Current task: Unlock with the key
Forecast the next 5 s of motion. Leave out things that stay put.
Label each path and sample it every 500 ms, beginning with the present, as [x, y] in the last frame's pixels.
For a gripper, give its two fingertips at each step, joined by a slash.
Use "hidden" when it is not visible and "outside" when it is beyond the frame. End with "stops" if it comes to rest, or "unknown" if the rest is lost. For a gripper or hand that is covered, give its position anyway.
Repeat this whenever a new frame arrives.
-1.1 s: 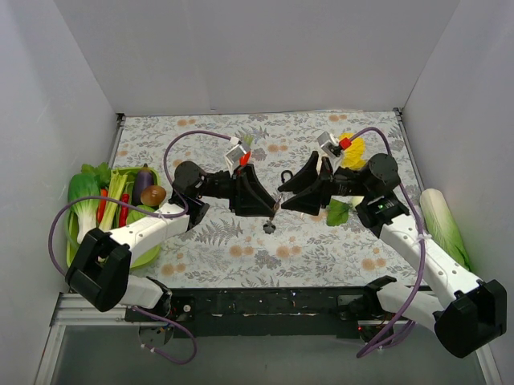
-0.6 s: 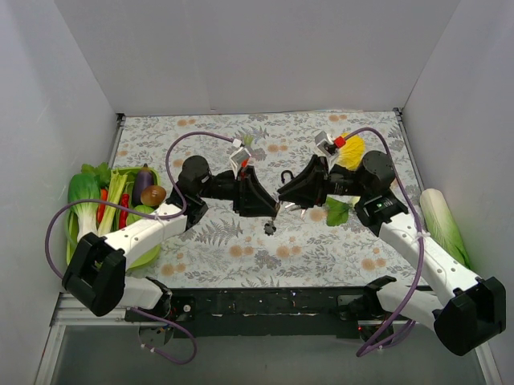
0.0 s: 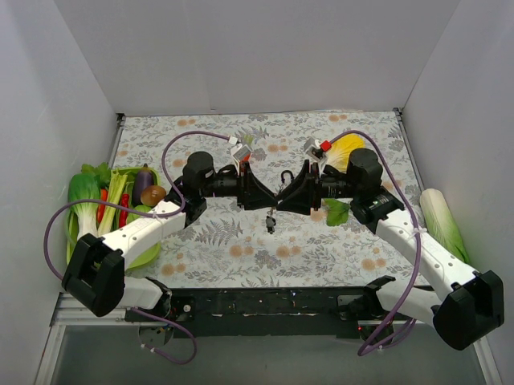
small brass padlock: [275, 201] [275, 201] [275, 207] [274, 200] [271, 191] hidden hidden hidden hidden hidden hidden
small key with figurine keychain: [271, 221] [272, 224] [271, 229] [271, 219] [267, 208] [267, 218] [266, 224] [263, 220] [262, 214] [263, 204] [263, 203]
robot's left gripper: [276, 197]/[278, 202] [276, 201]/[277, 206] [276, 205]/[276, 211] [275, 197]/[276, 203] [270, 190]/[276, 195] [265, 198]/[273, 202] [261, 207]/[270, 209] [258, 206]/[268, 207] [259, 195]/[268, 196] [256, 185]/[266, 185] [249, 185]/[273, 185]
robot's right gripper: [276, 205]/[276, 197] [278, 207]/[276, 194] [274, 202]/[273, 189] [275, 201]/[275, 195] [272, 190]/[273, 189] [271, 197]/[272, 197] [270, 205]/[271, 204] [270, 206]/[275, 204] [290, 201]/[298, 199] [305, 193]/[317, 189] [311, 197]/[324, 193]

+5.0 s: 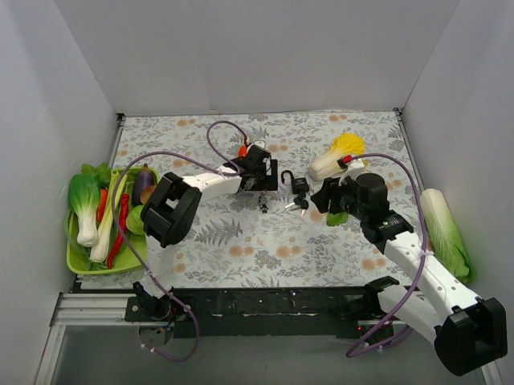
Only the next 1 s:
robot's left gripper: [248, 186]/[273, 186] [224, 171]/[247, 165] [207, 152]/[232, 151]
robot's right gripper: [311, 197]/[324, 193] [327, 185]/[341, 184] [338, 175]/[352, 171]

